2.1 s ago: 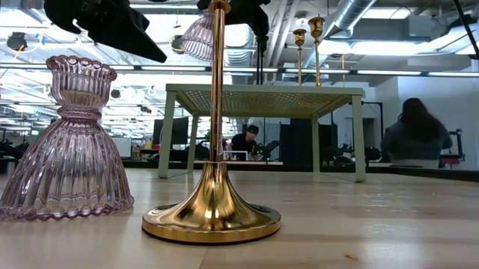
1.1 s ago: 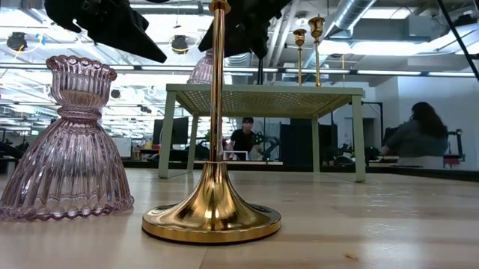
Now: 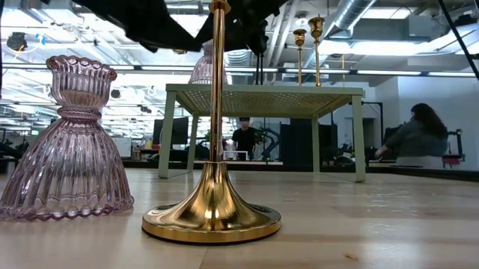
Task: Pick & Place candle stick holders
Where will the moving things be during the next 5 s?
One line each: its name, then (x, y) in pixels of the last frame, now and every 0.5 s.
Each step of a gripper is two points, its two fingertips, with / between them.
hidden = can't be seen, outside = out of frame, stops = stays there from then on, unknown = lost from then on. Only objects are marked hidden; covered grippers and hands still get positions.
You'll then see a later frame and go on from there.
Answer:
pink ribbed glass candle holder: (210, 65) (211, 64) (211, 62) (211, 62) (213, 64) (216, 67) (217, 70) (218, 73) (219, 75) (220, 80) (223, 85)
robot's left gripper: (199, 48)/(199, 48) (213, 59)/(213, 59) (214, 66)/(214, 66) (215, 69)/(215, 69) (215, 70)/(215, 70) (215, 72)/(215, 72) (215, 72)/(215, 72) (215, 72)/(215, 72) (221, 70)/(221, 70) (218, 79)/(218, 79) (224, 93)/(224, 93)
robot's right gripper: (196, 43)/(206, 52) (196, 41)/(205, 51) (194, 36)/(204, 46) (194, 36)/(205, 48) (199, 32)/(210, 45) (205, 19)/(214, 33) (199, 3)/(208, 19) outside outside (320, 13)/(320, 13) (324, 16)/(324, 16)

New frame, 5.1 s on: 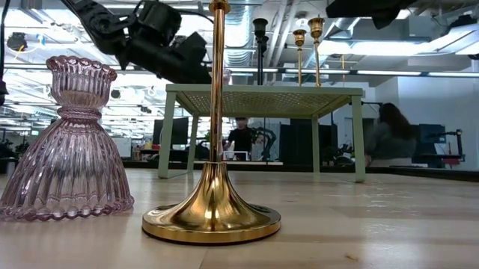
robot's left gripper: (226, 94)/(226, 93) (205, 52)/(205, 52) (133, 56)/(133, 56) (120, 29)/(119, 29) (111, 20)/(111, 20) (106, 17)/(106, 17) stops
robot's right gripper: (327, 13)/(327, 13) (360, 35)/(360, 35) (365, 36)/(365, 36) (343, 23)/(343, 23) (299, 61)/(299, 61) (282, 36)/(270, 63) (262, 12)/(248, 59) outside/(243, 45) outside/(241, 43) (221, 41)/(219, 83) outside/(202, 16)

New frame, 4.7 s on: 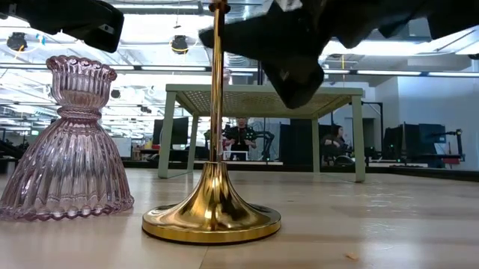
tall gold candlestick holder: (215, 120) (218, 117) (239, 74) (260, 31) (273, 23) (279, 39) (284, 52) stops
robot's left gripper: (107, 15)/(107, 15) (107, 14)/(107, 14) (107, 14)/(107, 14) (107, 13)/(107, 13) (107, 12)/(107, 12) (107, 12)/(107, 12) (107, 12)/(107, 12) (107, 12)/(107, 12) (107, 12)/(107, 12) (95, 18)/(95, 18) (11, 73)/(11, 73)
robot's right gripper: outside/(206, 39) outside/(201, 10) (203, 16)/(203, 22) outside (267, 9)/(268, 11) (273, 27)/(274, 28) (277, 38)/(279, 39) (273, 36)/(281, 43) (281, 34)/(288, 40) (325, 0)/(324, 8) outside

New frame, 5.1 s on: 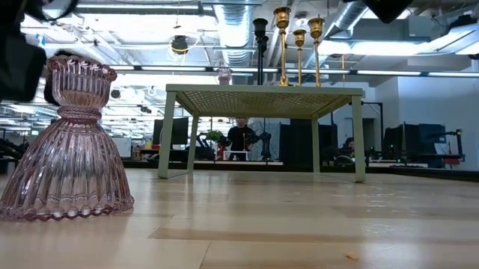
pink ribbed glass candle holder: (73, 139) (73, 139) (73, 139) (75, 138) (81, 135) (87, 132) (105, 105) (145, 49) (187, 45) (213, 58) (218, 68)
robot's left gripper: (11, 89)/(10, 89) (73, 105)/(14, 95) (109, 79)/(19, 51) (116, 127)/(35, 118) (134, 99)/(61, 76) (127, 95)/(75, 78) (149, 58)/(114, 35) (168, 23)/outside (205, 11)/outside (223, 40)/(227, 30) (224, 63)/(231, 55)

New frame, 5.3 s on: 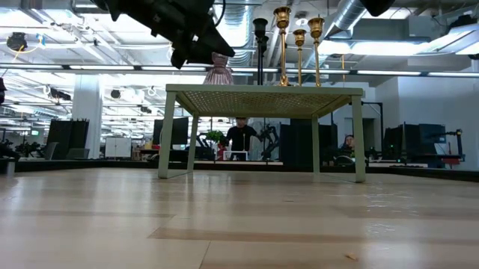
robot's left gripper: (225, 62)/(231, 55) (224, 62)/(231, 55) (217, 58)/(226, 47) (192, 32)/(191, 16) outside outside outside outside outside (113, 4)/(113, 4) (118, 6)/(118, 6)

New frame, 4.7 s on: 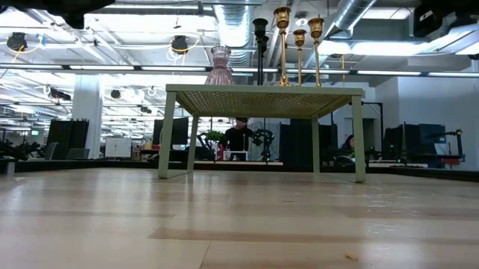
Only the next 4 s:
robot's left gripper: (114, 0)/(114, 0) (119, 7)/(119, 7) (113, 22)/(113, 22) (110, 18)/(110, 18) (111, 19)/(111, 19) (105, 42)/(105, 41) (78, 60)/(78, 60) (79, 73)/(78, 73) (77, 93)/(76, 92)
robot's right gripper: outside outside outside (396, 24)/(396, 24) (398, 58)/(398, 58) (397, 59)/(397, 59) (388, 62)/(388, 62) stops

